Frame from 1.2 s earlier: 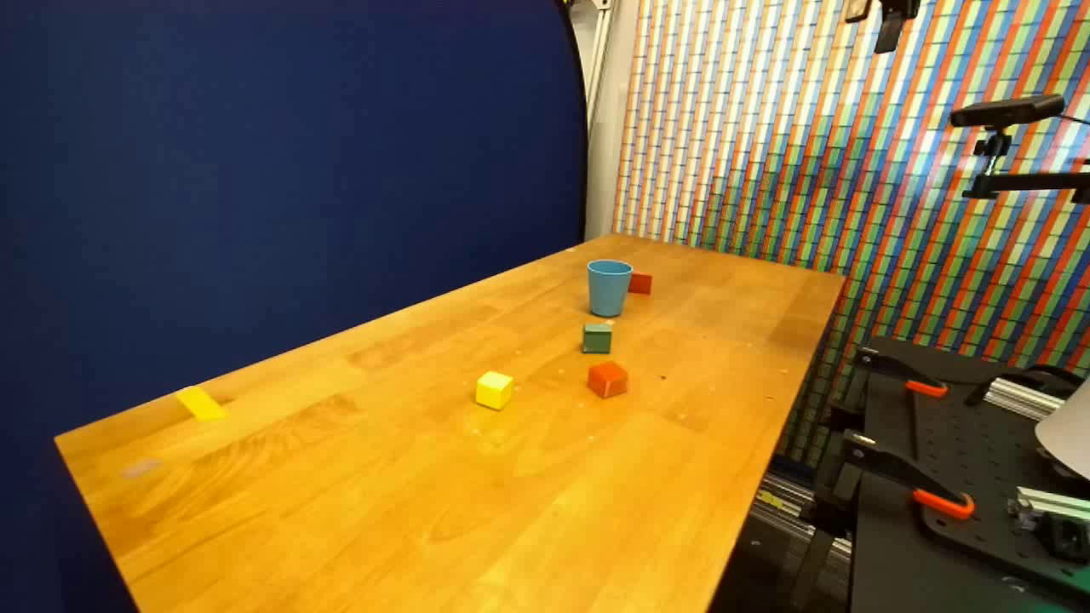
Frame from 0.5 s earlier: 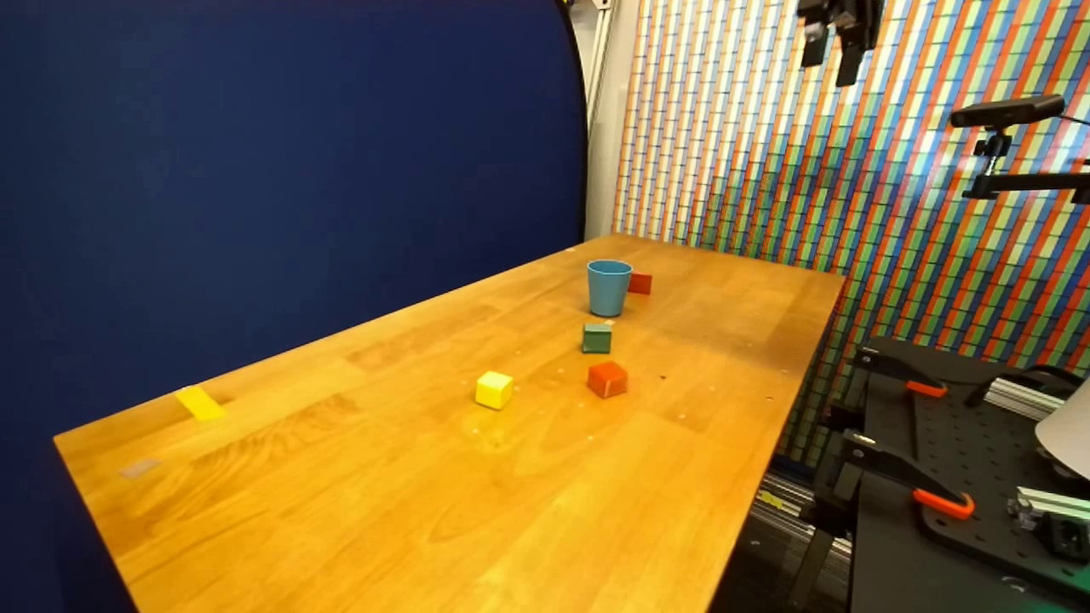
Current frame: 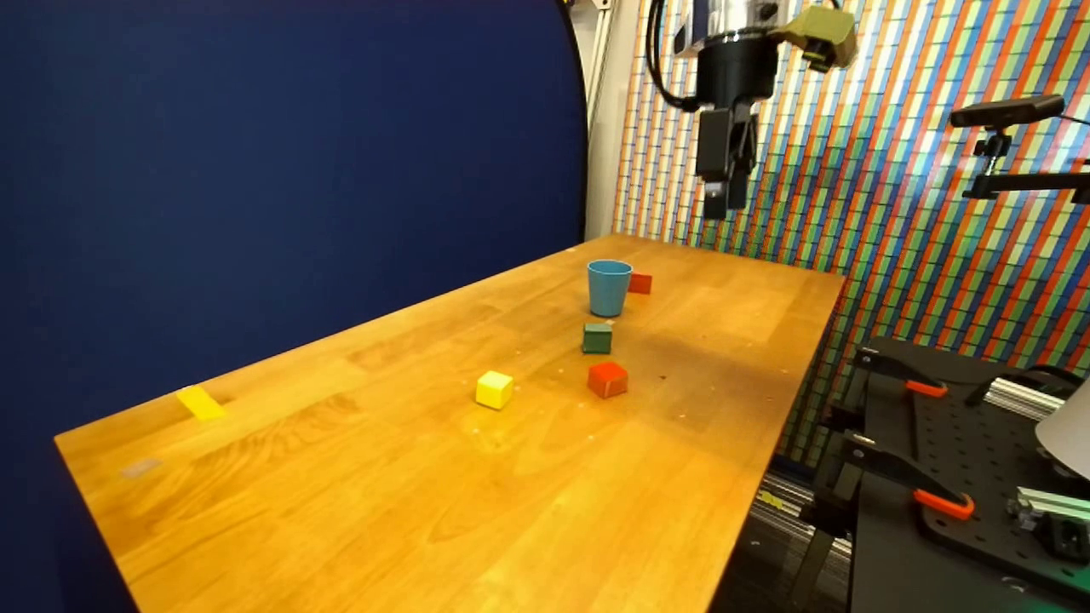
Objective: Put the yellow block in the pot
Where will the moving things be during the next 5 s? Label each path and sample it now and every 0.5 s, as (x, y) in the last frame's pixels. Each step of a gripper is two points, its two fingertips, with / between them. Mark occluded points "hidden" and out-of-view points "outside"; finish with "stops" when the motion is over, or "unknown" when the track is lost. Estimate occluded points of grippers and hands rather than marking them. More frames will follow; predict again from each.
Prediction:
yellow block: (494, 390) (494, 390) (494, 390) (494, 390) (494, 390) (505, 356) (529, 284) (565, 220) (599, 203) (611, 211) hidden
gripper: (734, 210)/(715, 221) (652, 338)/(642, 372) (576, 364)/(562, 401) (539, 380)/(522, 417) (515, 383)/(496, 420) (490, 387)/(481, 408) (512, 323)/(503, 335) (571, 208)/(559, 215) (604, 205)/(591, 211) (625, 214)/(602, 225) (643, 209)/(604, 223)

